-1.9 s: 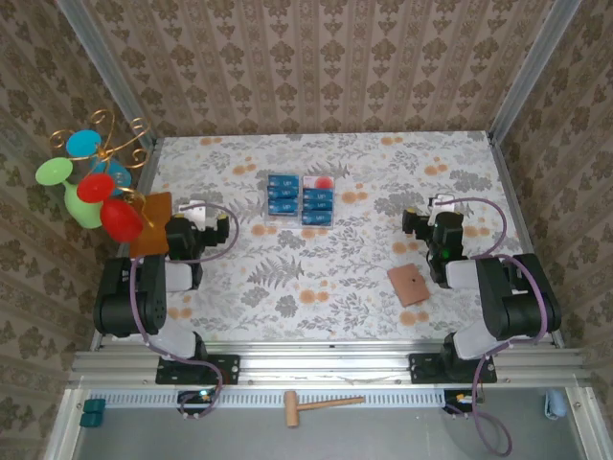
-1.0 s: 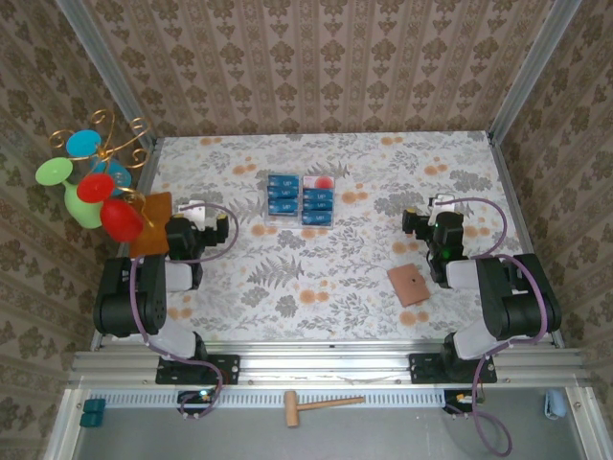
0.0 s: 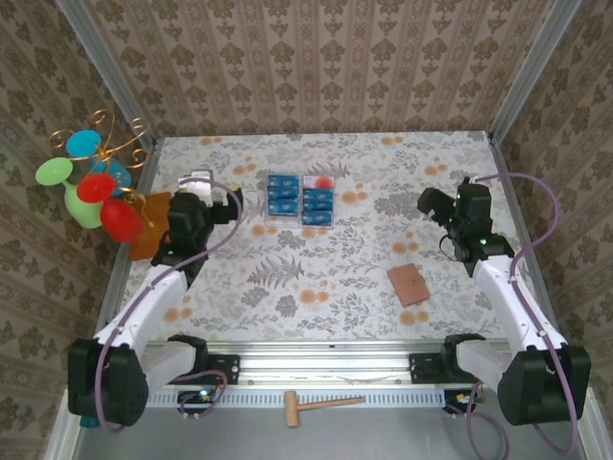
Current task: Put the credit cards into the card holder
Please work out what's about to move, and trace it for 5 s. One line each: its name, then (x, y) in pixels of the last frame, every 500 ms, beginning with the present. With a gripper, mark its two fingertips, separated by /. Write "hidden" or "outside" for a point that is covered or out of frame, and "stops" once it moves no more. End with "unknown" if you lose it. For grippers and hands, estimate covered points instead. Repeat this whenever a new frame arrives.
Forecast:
tan leather card holder: (408, 285) (400, 283) (391, 281) (382, 278) (373, 274) (363, 270) (353, 256) (344, 235) (334, 214) (329, 209) (328, 209)
robot's left gripper: (196, 189)/(233, 189) (233, 202)/(269, 203) (253, 210)/(288, 210) (267, 216)/(300, 215) (273, 218)/(305, 216) (276, 218)/(308, 216) (278, 218)/(310, 215) (293, 220)/(320, 214) (310, 204)/(325, 194) (320, 201)/(329, 191) (323, 196)/(328, 191)
robot's right gripper: (429, 195)/(458, 211) (420, 255)/(443, 277) (395, 266)/(418, 287) (362, 259)/(383, 277) (369, 268)/(388, 277) (364, 271)/(375, 276) (367, 274)/(367, 274) (352, 240)/(352, 240) (344, 219)/(344, 219) (338, 213)/(338, 213) (338, 213)/(338, 213)

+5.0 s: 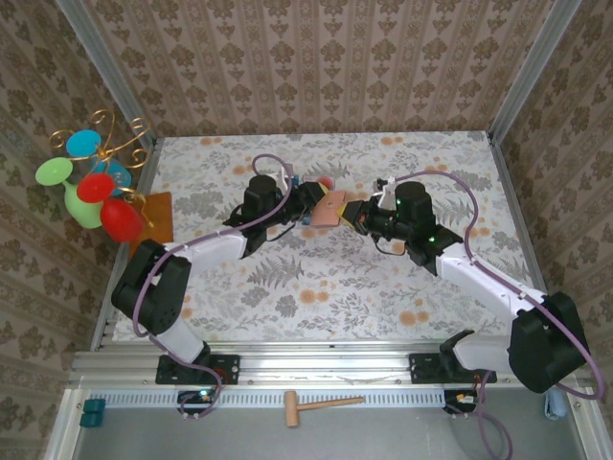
tan leather card holder: (328, 209) (324, 218) (322, 226) (322, 222) (322, 224) (322, 226) (322, 226) (323, 225) (323, 226) (322, 231) (320, 238)
robot's left gripper: (323, 196)/(327, 191) (320, 198)/(321, 197) (319, 204)/(321, 203) (320, 200)/(321, 200) (319, 201)/(321, 201) (321, 201)/(322, 200) (322, 203)/(323, 202) (322, 202)/(324, 201) (322, 201)/(324, 200) (321, 205)/(323, 205) (316, 218)/(318, 217)
robot's right gripper: (338, 213)/(338, 213) (341, 219)/(351, 229) (329, 216)/(348, 221) (323, 226)/(344, 228) (321, 224)/(342, 226) (325, 221)/(333, 222) (341, 228)/(341, 228) (350, 236)/(358, 238) (345, 236)/(353, 238) (346, 236)/(346, 236) (343, 239)/(343, 239)

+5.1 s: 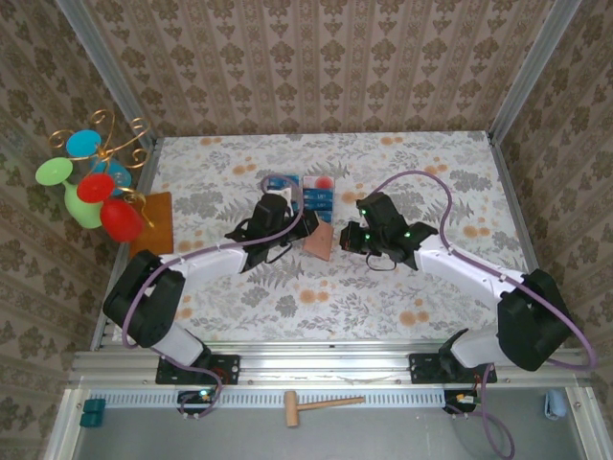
tan leather card holder: (319, 240) (324, 256) (330, 262) (309, 265) (312, 265) (317, 264) stops
robot's left gripper: (315, 218)/(317, 218) (301, 225)/(315, 221) (288, 232)/(303, 227) (288, 249)/(304, 247) (283, 256)/(300, 257) (285, 257)/(302, 260) (291, 256)/(306, 255) (302, 251)/(303, 251) (303, 249)/(303, 249) (298, 248)/(309, 248) (295, 243)/(306, 242)
robot's right gripper: (343, 239)/(343, 239) (339, 239)/(339, 239) (331, 242)/(331, 242) (332, 248)/(332, 248) (345, 252)/(345, 252) (360, 265)/(360, 265) (363, 267)/(363, 267) (360, 264)/(368, 267) (354, 247)/(358, 248) (336, 264)/(336, 264) (334, 263)/(334, 264)

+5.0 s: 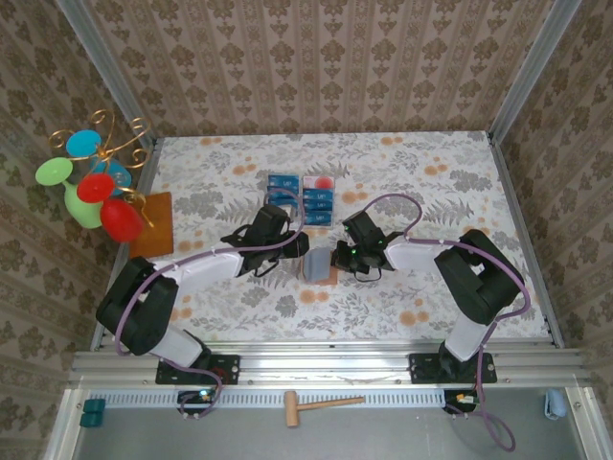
robot's left gripper: (295, 243)/(306, 242) (289, 245)/(300, 244) (289, 248)/(295, 247) (296, 242)/(297, 242) (300, 241)/(300, 241) (294, 245)/(295, 245) (298, 244)/(299, 244) (308, 239)/(308, 239) (305, 241)/(305, 241) (303, 243)/(304, 243) (318, 240)/(319, 240)
robot's right gripper: (334, 263)/(334, 264) (334, 264)/(334, 264) (334, 263)/(334, 263) (334, 263)/(334, 263) (334, 262)/(334, 262) (343, 255)/(350, 257) (333, 247)/(340, 248) (326, 266)/(330, 267) (327, 263)/(331, 264) (342, 258)/(346, 259) (341, 263)/(344, 264)

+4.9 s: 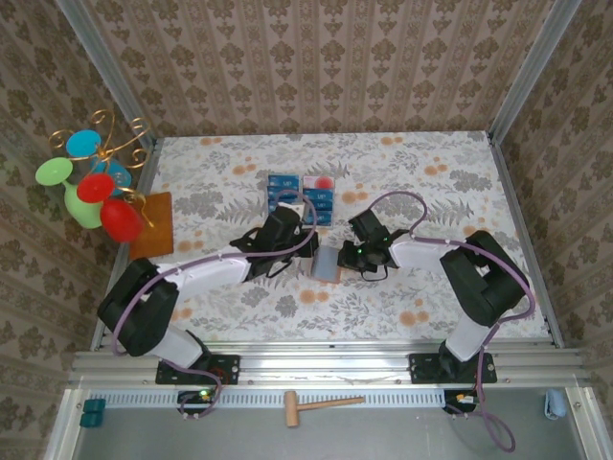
robot's left gripper: (315, 238)/(316, 238) (319, 242)/(320, 242) (318, 241)/(318, 241) (292, 246)/(293, 246) (288, 257)/(289, 256) (280, 257)/(295, 255) (273, 252)/(291, 252) (276, 263)/(294, 266) stops
robot's right gripper: (341, 263)/(344, 264) (352, 259)/(355, 260) (330, 260)/(334, 261) (326, 267)/(329, 267) (312, 260)/(315, 260) (312, 267)/(315, 267) (312, 267)/(315, 267) (314, 264)/(319, 264) (327, 258)/(335, 260) (329, 261)/(340, 262) (329, 263)/(341, 265)

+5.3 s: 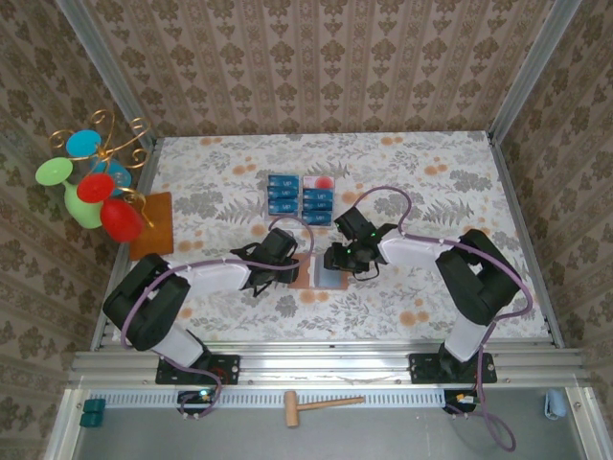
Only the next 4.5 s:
robot's right gripper: (328, 265)/(340, 267) (326, 265)/(336, 267) (327, 260)/(339, 261) (327, 262)/(338, 263) (327, 266)/(338, 267) (323, 266)/(334, 267) (317, 265)/(328, 267) (310, 260)/(320, 263) (308, 260)/(318, 263) (303, 255)/(312, 259)

